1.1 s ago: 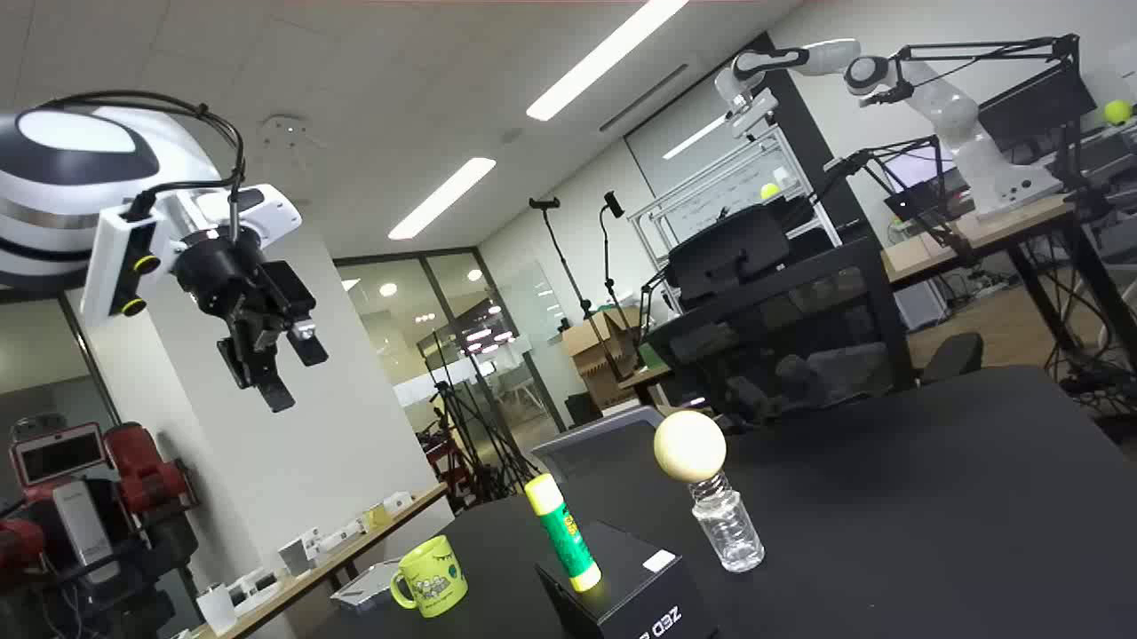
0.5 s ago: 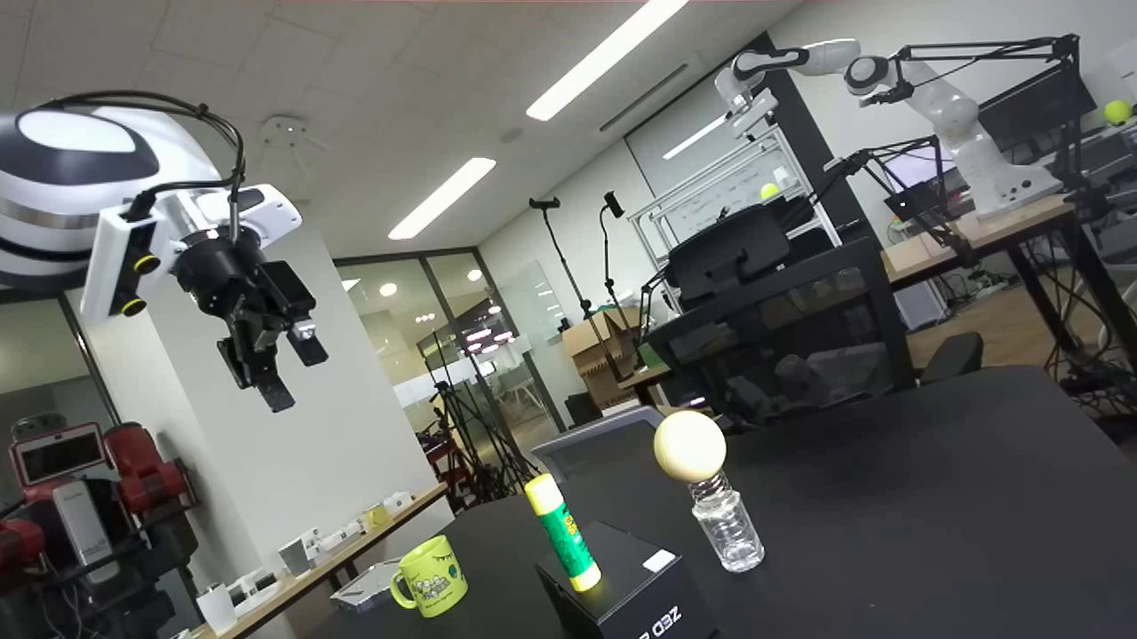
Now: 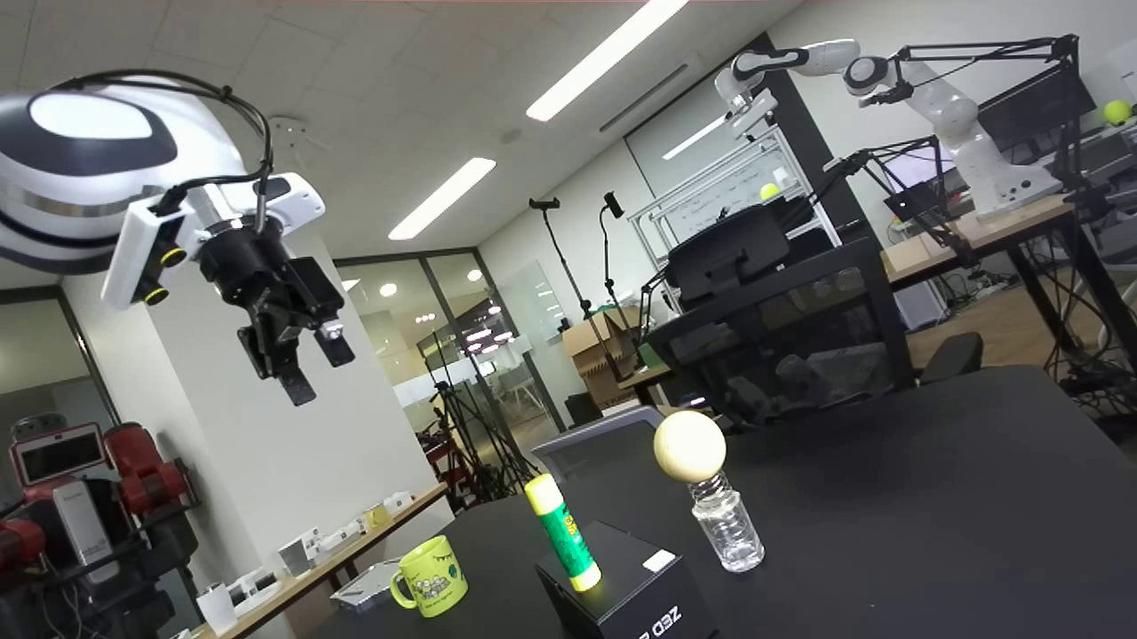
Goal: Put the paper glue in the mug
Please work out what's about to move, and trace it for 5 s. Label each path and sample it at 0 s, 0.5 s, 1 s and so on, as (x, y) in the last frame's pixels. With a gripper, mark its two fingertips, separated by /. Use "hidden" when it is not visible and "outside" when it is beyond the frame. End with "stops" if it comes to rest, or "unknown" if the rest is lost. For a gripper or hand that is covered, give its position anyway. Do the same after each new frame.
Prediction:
green and yellow glue stick: (563, 532) (563, 532) (563, 532) (563, 532) (563, 531) (557, 517) (507, 460) (496, 461) (469, 469) (442, 484) (414, 500)
black robot gripper: (341, 360)/(304, 399) (437, 375)/(400, 403) (497, 409)/(467, 429) (538, 453)/(516, 466) (550, 499)/(533, 500) (541, 486)/(531, 488) (494, 429)/(485, 435) (483, 431)/(473, 438) (459, 443)/(448, 448) (433, 459)/(422, 465) (408, 476)/(396, 481)

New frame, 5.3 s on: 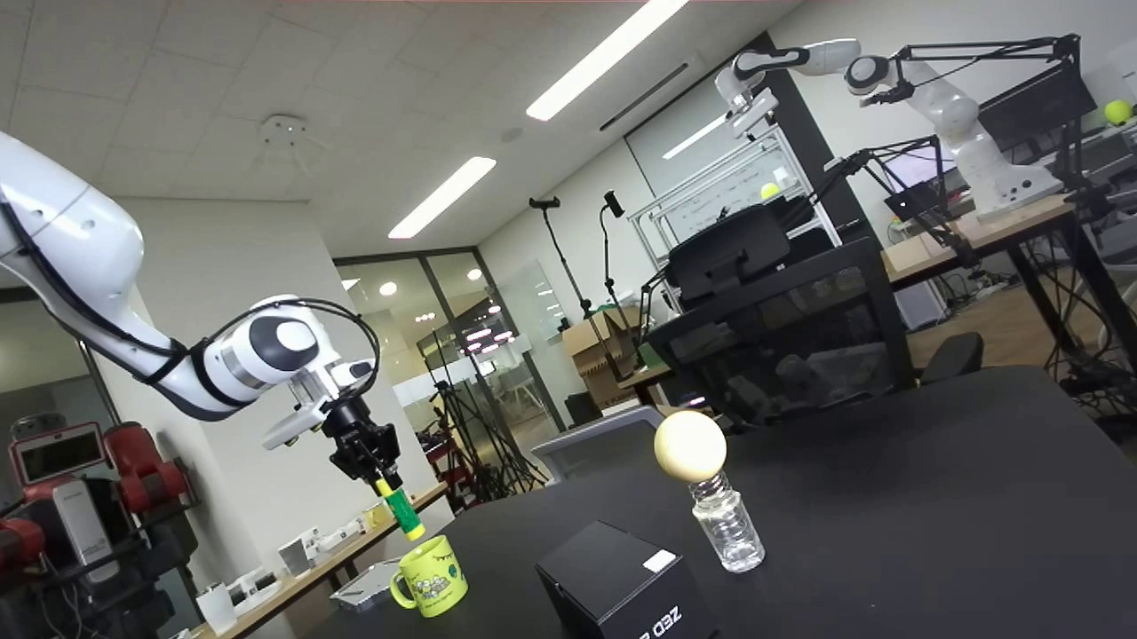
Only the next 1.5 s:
green and yellow glue stick: (400, 508) (413, 519) (421, 536) (434, 554)
black robot gripper: (394, 485)/(382, 490) (411, 496)/(395, 503) (421, 513)/(403, 520) (430, 520)/(405, 529)

